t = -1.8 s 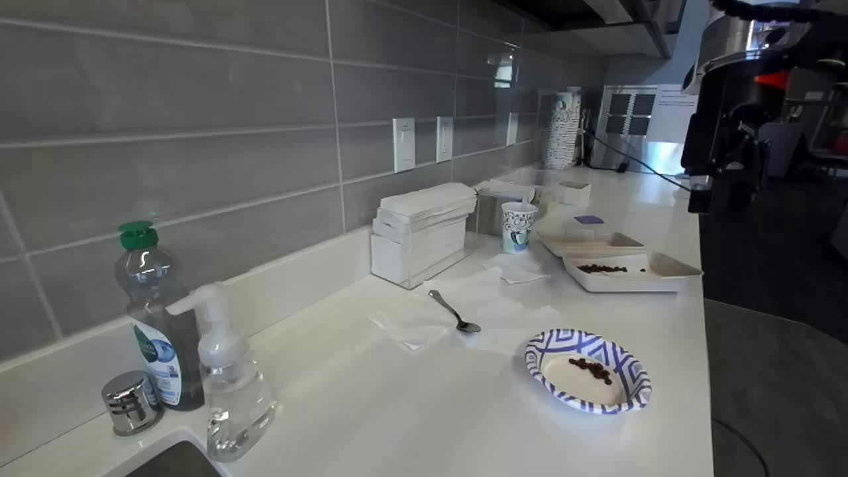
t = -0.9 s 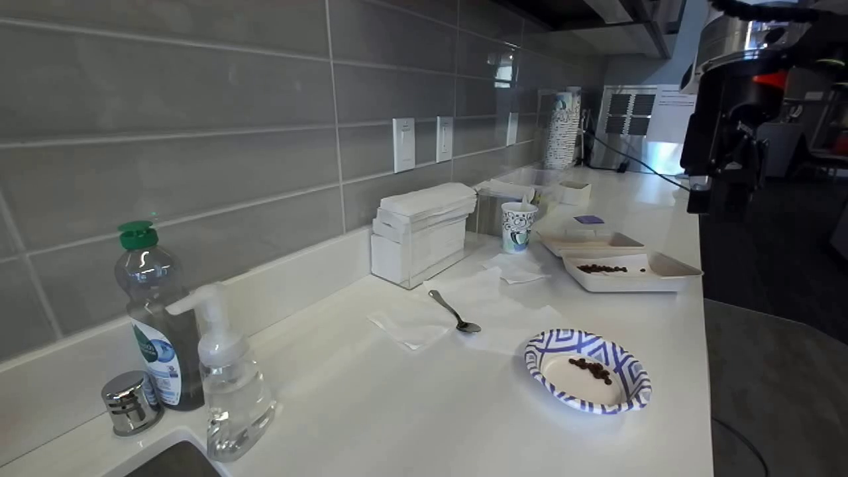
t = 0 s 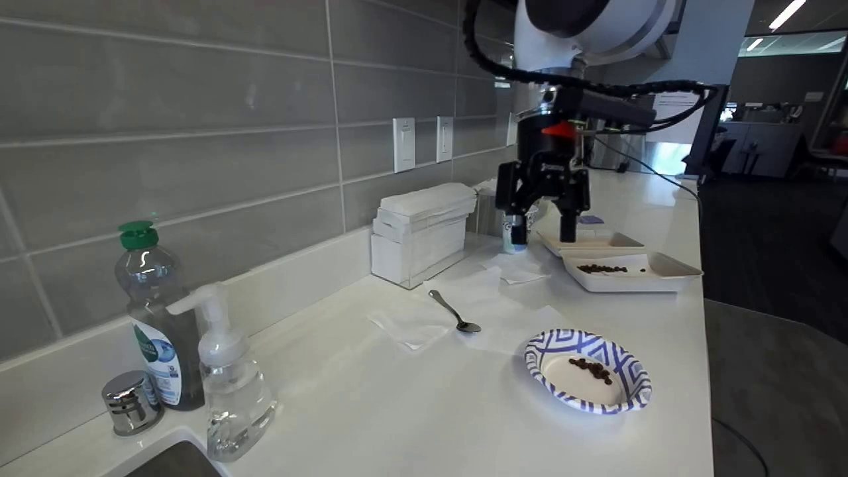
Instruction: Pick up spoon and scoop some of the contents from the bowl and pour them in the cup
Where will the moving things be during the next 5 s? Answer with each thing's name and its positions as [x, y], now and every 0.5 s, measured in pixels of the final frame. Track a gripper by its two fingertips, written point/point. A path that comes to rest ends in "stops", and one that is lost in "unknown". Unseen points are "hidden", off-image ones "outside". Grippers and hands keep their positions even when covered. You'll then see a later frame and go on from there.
metal spoon: [456, 314] [456, 314] [456, 314] [456, 314] [456, 314] [456, 314] [456, 314] [456, 313] [460, 306] [489, 299] [541, 278]
gripper: [568, 242]/[524, 245] [505, 269]/[459, 273] [496, 275]/[451, 280] [502, 290]/[457, 295] [477, 299]/[440, 304] [463, 307]/[438, 311] [460, 313]/[446, 315] [455, 313]/[451, 314] [463, 307]/[459, 307] [481, 299]/[477, 300] [551, 283]/[546, 282]

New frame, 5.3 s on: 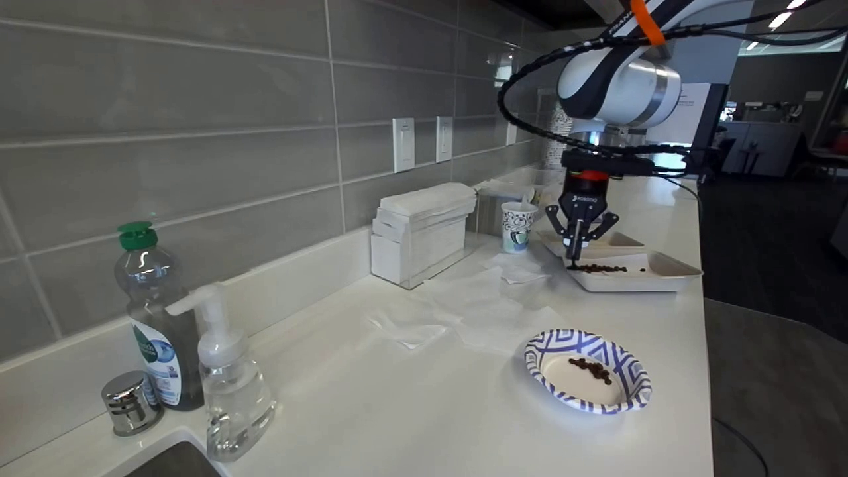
metal spoon: [572, 258] [583, 247] [604, 258] [627, 268] [633, 262] [636, 256] [638, 255] stops
gripper: [576, 260]/[571, 260] [588, 247]/[584, 246] [610, 261]/[605, 260] [636, 274]/[632, 273] [639, 263]/[636, 262] [640, 257]/[637, 256] [641, 257]/[638, 256] stops

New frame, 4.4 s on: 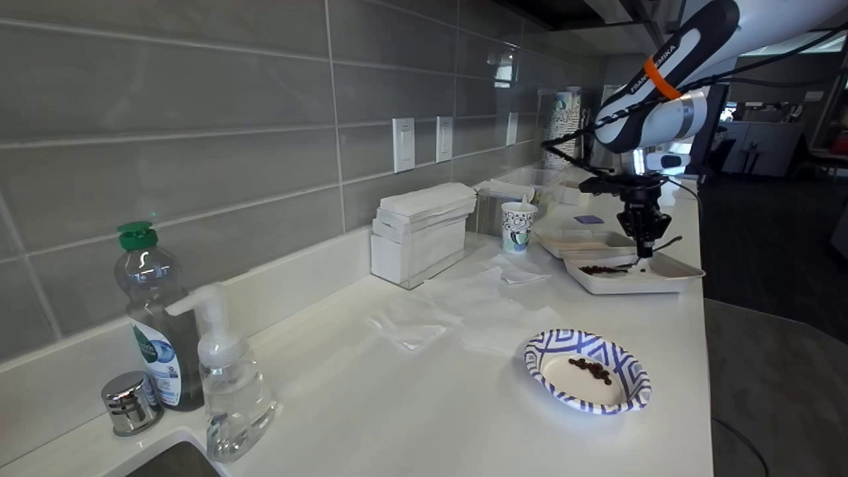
metal spoon: [644, 256] [643, 255] [643, 254] [644, 253] [651, 251] [656, 249] [647, 251] [641, 251] [636, 250] [632, 251] [626, 252]
gripper: [648, 257]/[645, 257] [645, 258]/[643, 257] [646, 257]/[644, 256] [651, 253]/[649, 252] [665, 251]/[663, 250] [661, 250]/[659, 250] [651, 253]/[649, 252] [645, 252]/[643, 252] [639, 253]/[637, 252] [635, 253]/[633, 252] [627, 255]/[625, 254]

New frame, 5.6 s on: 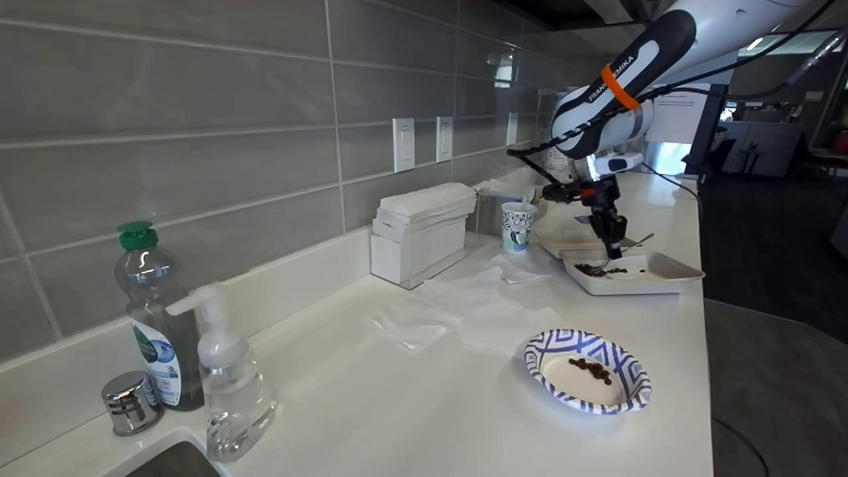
metal spoon: [617, 256] [612, 257] [608, 258] [612, 254] [615, 249] [619, 244] [612, 226] [601, 208] [591, 192] [582, 188] [564, 187]
spoonful of dark beans: [592, 270] [589, 270] [587, 269] [589, 262] [591, 255] [594, 248] [587, 231] [577, 213] [567, 197] [557, 193] [541, 192]
gripper: [617, 258]/[615, 257] [610, 259]/[608, 259] [607, 261]/[605, 261] [608, 262]/[606, 262] [614, 258]/[611, 257] [623, 247]/[620, 246] [619, 229]/[617, 228] [605, 201]/[603, 201] [597, 195]/[594, 194] [584, 189]/[582, 188] [566, 190]/[564, 189]

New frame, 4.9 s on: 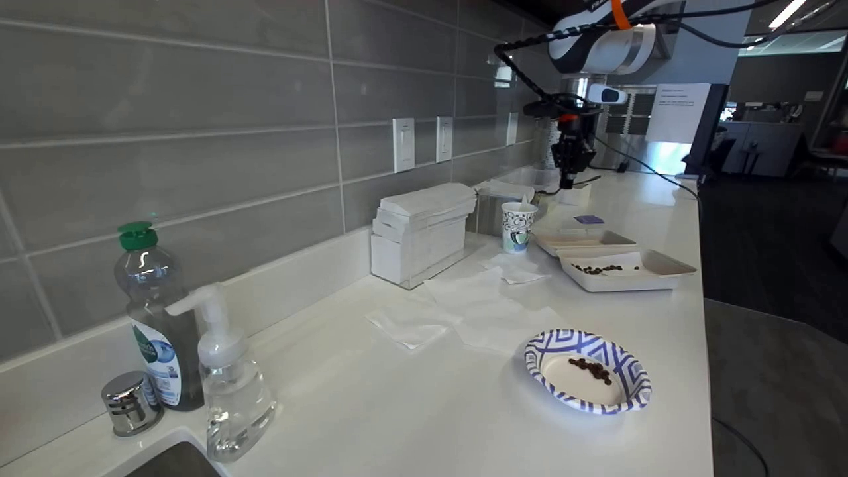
metal spoon: [566, 187] [556, 189] [552, 191] [544, 184] [540, 182] [540, 185] stops
spoonful of dark beans: [542, 192] [532, 193] [528, 196] [520, 189] [517, 188] [518, 191] [518, 193] stops
gripper: [568, 190]/[566, 189] [558, 191]/[556, 191] [557, 193]/[555, 193] [546, 187]/[544, 186] [538, 181]/[536, 180] [535, 185]/[534, 183] [543, 190]/[542, 189] [542, 190]/[541, 189] [544, 191]/[543, 190] [546, 190]/[544, 188] [539, 194]/[538, 192]

